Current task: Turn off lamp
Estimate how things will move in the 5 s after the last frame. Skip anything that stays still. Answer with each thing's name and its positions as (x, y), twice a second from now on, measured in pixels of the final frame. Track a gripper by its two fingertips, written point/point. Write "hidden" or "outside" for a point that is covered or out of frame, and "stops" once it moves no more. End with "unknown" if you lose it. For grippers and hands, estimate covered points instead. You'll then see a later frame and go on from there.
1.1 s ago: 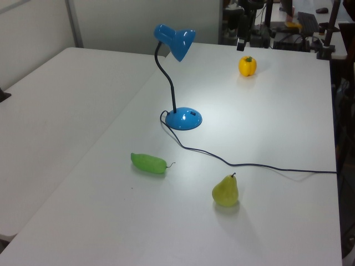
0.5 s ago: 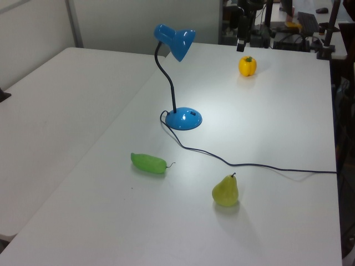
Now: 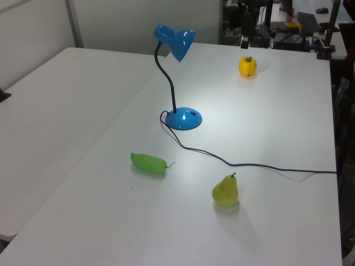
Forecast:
robot gripper: (244, 48)/(245, 47) (246, 50)/(246, 48) (247, 50)/(248, 48) (245, 55)/(245, 53) (238, 65)/(239, 63) (224, 78)/(225, 76) (210, 92)/(211, 91) (200, 100)/(200, 99) (198, 105)/(198, 103) (197, 108)/(197, 106) (196, 110)/(197, 108)

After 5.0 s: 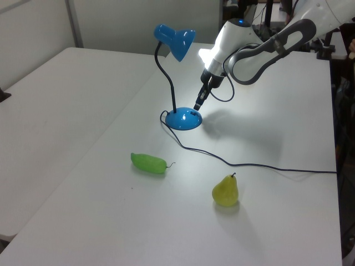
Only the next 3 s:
robot gripper: (196, 110)/(197, 108) (193, 113)/(194, 111) (193, 114)/(194, 112) (198, 115)/(198, 113) (212, 112)/(212, 111) (239, 85)/(240, 84) (261, 55)/(261, 54)

